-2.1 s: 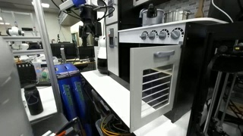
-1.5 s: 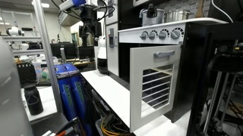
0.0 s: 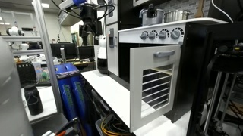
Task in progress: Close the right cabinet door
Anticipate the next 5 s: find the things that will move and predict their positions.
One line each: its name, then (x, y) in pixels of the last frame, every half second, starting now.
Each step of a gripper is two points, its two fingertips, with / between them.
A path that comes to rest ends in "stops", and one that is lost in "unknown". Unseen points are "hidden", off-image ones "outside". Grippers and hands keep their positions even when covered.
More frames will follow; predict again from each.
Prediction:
gripper: (97, 45)/(86, 46) (104, 22)/(91, 28) outside/(103, 8) outside outside/(130, 5) (165, 23)/(137, 36) (165, 26)/(137, 38) (165, 26)/(137, 38) (165, 26)/(137, 38) (176, 30)/(143, 41) (189, 54)/(155, 58)

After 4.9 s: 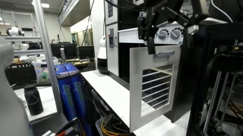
grey cabinet door with window: (155, 85) (155, 85) (155, 85) (151, 82) (150, 80) (149, 79) (148, 78) (148, 77) stops
gripper: (188, 47)/(153, 53) (189, 67)/(157, 68) (185, 68)/(156, 69) (179, 59)/(154, 63) (171, 59)/(148, 63) (162, 59)/(142, 64) (157, 60)/(139, 63) (153, 60)/(136, 63) stops

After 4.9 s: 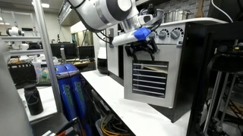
grey cabinet door with window: (149, 76) (150, 75) (152, 74) (155, 73) (157, 73) (157, 73) (157, 73) (157, 73) (157, 73) (155, 71) (154, 71)
gripper: (153, 60)/(137, 62) (153, 62)/(138, 64) (157, 62)/(142, 65) (162, 61)/(147, 65) (162, 62)/(147, 67) (140, 69)/(127, 71) (131, 61)/(117, 62) (128, 47)/(114, 50) stops

